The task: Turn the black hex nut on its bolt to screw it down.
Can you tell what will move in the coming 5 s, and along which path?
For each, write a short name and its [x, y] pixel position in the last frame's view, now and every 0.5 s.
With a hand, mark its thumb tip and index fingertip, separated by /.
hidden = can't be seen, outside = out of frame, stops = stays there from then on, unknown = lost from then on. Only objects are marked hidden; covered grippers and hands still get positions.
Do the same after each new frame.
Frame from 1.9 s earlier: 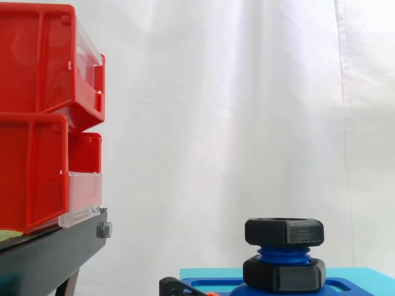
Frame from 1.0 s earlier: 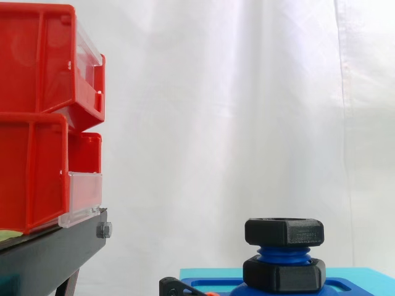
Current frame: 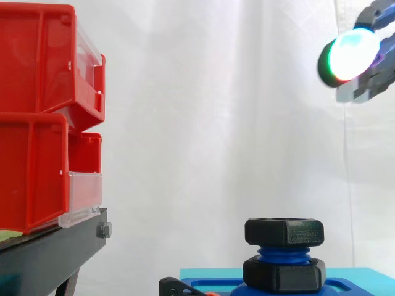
five-fingered robot hand: [394, 15]/[336, 74] [380, 11]/[273, 81] [363, 21]/[250, 91] [287, 38]/[182, 111] [294, 17]/[169, 103] [296, 43]/[177, 125] [282, 107]/[178, 167] [268, 171]/[180, 209] [253, 185]/[179, 226] [264, 144]/[187, 221] [276, 155]/[204, 227]

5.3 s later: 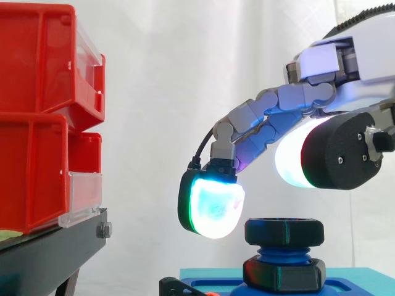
five-fingered robot hand: [283, 162]/[214, 230] [290, 159]/[224, 231] [297, 156]/[233, 233] [293, 149]/[234, 224] [280, 138]/[228, 208] [268, 128]/[222, 193] [269, 129]/[203, 202] [278, 144]/[209, 222] [284, 167]/[237, 237] [278, 177]/[237, 235] [276, 169]/[235, 224]

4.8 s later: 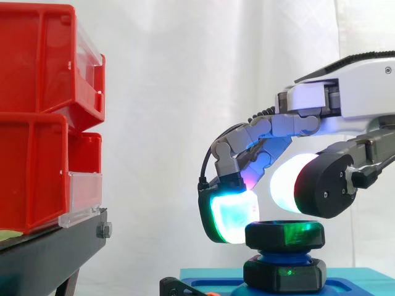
five-fingered robot hand: [278, 188]/[241, 236] [273, 141]/[225, 205] [272, 149]/[207, 217] [267, 157]/[196, 226] [270, 176]/[224, 239] [275, 181]/[229, 239] [276, 189]/[243, 238] [268, 144]/[233, 212] [264, 104]/[223, 191] [280, 130]/[236, 217] [297, 156]/[249, 243]

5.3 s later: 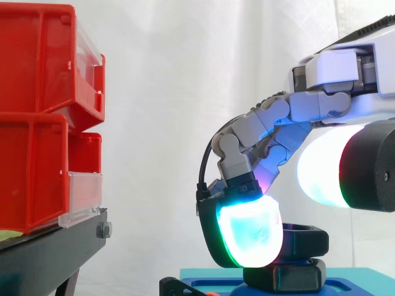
five-fingered robot hand: [307, 172]/[257, 258] [303, 169]/[247, 249] [296, 167]/[234, 237] [289, 162]/[231, 227] [286, 135]/[217, 210] [289, 113]/[193, 207] [301, 146]/[208, 247] [301, 160]/[235, 257] [280, 160]/[235, 243] [279, 169]/[239, 238] [274, 162]/[236, 223]

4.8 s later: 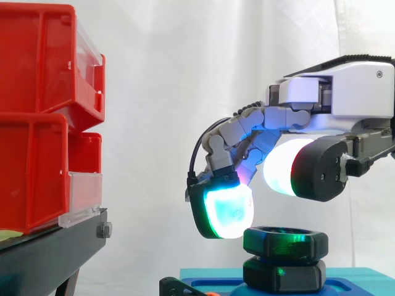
five-fingered robot hand: [271, 170]/[233, 231] [278, 150]/[240, 211] [280, 115]/[204, 200] [307, 138]/[208, 234] [318, 164]/[226, 256] [309, 175]/[232, 258] [294, 177]/[232, 251] [282, 178]/[228, 240] [277, 168]/[234, 226] [279, 137]/[209, 213] [297, 144]/[195, 230]

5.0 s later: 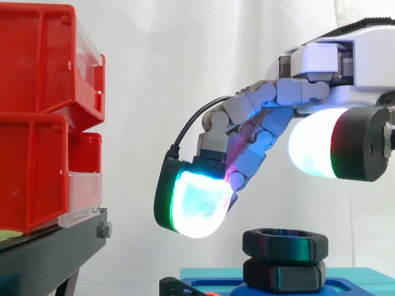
five-fingered robot hand: [297, 144]/[195, 230] [303, 150]/[218, 238] [297, 153]/[228, 236] [283, 177]/[223, 244] [268, 148]/[211, 213] [263, 122]/[203, 191] [295, 119]/[208, 210] [331, 159]/[227, 256] [325, 181]/[239, 263] [314, 189]/[236, 253] [314, 189]/[231, 247]

